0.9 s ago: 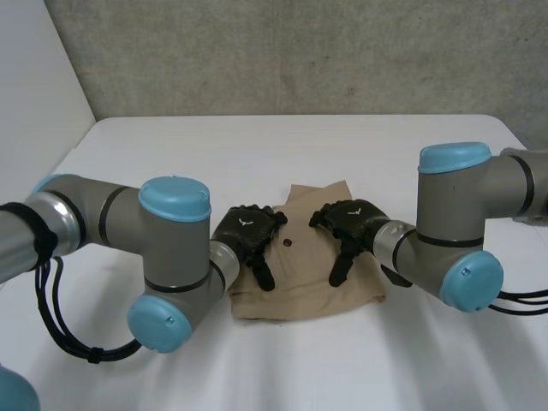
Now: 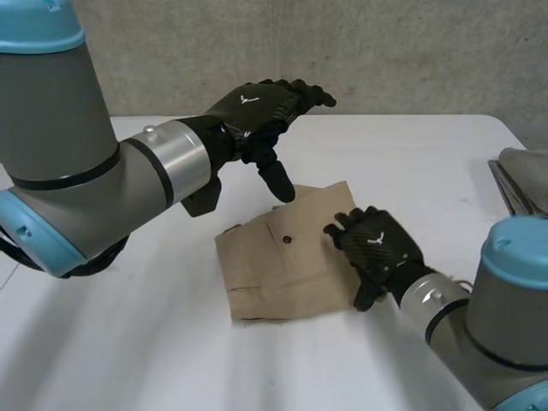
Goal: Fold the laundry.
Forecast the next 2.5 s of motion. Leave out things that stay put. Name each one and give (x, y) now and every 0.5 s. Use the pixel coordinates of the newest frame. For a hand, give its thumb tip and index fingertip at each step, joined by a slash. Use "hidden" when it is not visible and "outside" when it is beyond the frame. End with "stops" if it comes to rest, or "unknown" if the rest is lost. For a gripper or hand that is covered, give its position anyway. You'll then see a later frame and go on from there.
folded tan shorts: (301, 255) (301, 252) (305, 244) (349, 220) (448, 185) (527, 157)
left robot hand: (289, 198)/(333, 104) (290, 204)/(335, 112) (289, 209)/(335, 118) (286, 212)/(330, 122) (281, 214)/(323, 126) (277, 216)/(317, 129)
right robot hand: (360, 307)/(326, 229) (349, 293)/(319, 228) (345, 269)/(320, 218) (350, 246)/(330, 205) outside outside

